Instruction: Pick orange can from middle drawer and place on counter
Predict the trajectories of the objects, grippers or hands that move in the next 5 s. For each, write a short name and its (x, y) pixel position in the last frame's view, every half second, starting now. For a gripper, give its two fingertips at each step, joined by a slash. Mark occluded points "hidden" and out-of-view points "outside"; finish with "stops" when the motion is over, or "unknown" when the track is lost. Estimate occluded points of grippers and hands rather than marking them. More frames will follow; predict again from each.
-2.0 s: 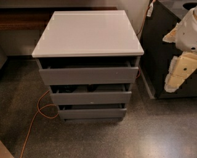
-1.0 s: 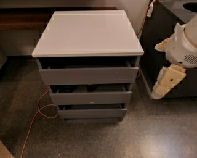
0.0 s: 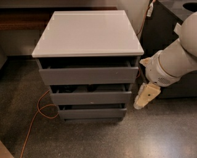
robot gripper: (140, 62)/(137, 108) (137, 67)/(135, 109) (133, 76)/(132, 113) (126, 83)/(126, 116) (121, 86)/(121, 117) (116, 87)/(116, 116) (112, 88)/(111, 115) (110, 88)/(108, 113) (110, 88)/(108, 113) (107, 89)/(106, 108) (105, 90)/(104, 103)

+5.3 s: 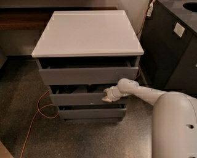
robot gripper: (103, 91)/(102, 99) (103, 94)/(102, 100) (102, 94)/(102, 100) (102, 94)/(102, 100) (102, 94)/(102, 100) (102, 94)/(102, 100) (102, 94)/(102, 100) (101, 93)/(100, 111) (97, 99)/(96, 117) (93, 105)/(93, 118) (93, 104)/(93, 118)

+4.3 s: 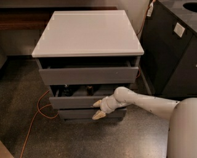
robot gripper: (93, 105)/(93, 118) (93, 104)/(93, 118) (93, 103)/(93, 118) (94, 102)/(93, 114) (95, 101)/(95, 103) (97, 97)/(97, 99) (99, 93)/(99, 95) stops

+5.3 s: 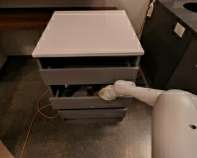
gray drawer: (91, 96) (91, 96) (91, 96) (91, 96) (91, 96) (91, 97) (91, 98) (91, 101) (91, 102) stops
orange can: (90, 89) (90, 89) (90, 89) (90, 89) (90, 89) (90, 90) (90, 91) (90, 96) (90, 97) stops
dark blue can: (68, 90) (68, 90) (68, 90) (68, 90) (68, 90) (68, 90) (67, 92) (66, 96) (66, 98) stops
robot gripper: (99, 93)/(99, 94) (99, 93)/(99, 94) (99, 93)/(99, 94) (99, 93)/(99, 94) (99, 93)/(99, 95) (100, 91)/(99, 96) (102, 85)/(99, 98) (104, 85)/(99, 103) (104, 85)/(100, 106) (103, 87)/(99, 105) (100, 92)/(98, 101)

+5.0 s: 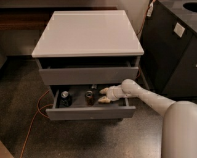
gray drawer: (91, 102) (91, 102) (91, 102) (91, 102) (91, 102) (91, 103) (91, 104) (91, 106) (91, 108) stops
orange can: (90, 98) (90, 98) (90, 98) (90, 98) (90, 98) (89, 99) (89, 102) (89, 104) (89, 107) stops
dark blue can: (66, 99) (66, 99) (66, 99) (66, 99) (66, 99) (66, 100) (66, 102) (65, 105) (65, 107) stops
white bowl: hidden hidden hidden hidden hidden hidden (70, 81) (70, 83) (70, 85) stops
black and white snack bar: (95, 84) (95, 84) (95, 84) (95, 84) (95, 84) (95, 85) (95, 86) (95, 89) (95, 90) stops
robot gripper: (100, 92)/(98, 101) (99, 95)/(98, 96) (98, 95)/(98, 96) (97, 98)/(97, 100) (95, 101)/(95, 103) (93, 104)/(93, 106) (92, 107)/(92, 109) (92, 111)/(92, 112) (93, 113)/(93, 115) (94, 113)/(94, 114) (96, 113)/(96, 114)

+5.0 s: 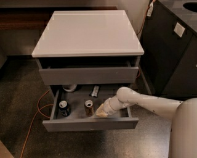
robot gripper: (96, 113)/(96, 114) (97, 107)/(97, 112) (98, 99)/(98, 114) (98, 94)/(97, 115) (97, 90)/(97, 116) (96, 91)/(95, 116) (94, 92)/(93, 117) (93, 93)/(91, 116) (90, 95)/(90, 116) (87, 98)/(87, 113) (85, 102)/(86, 111)

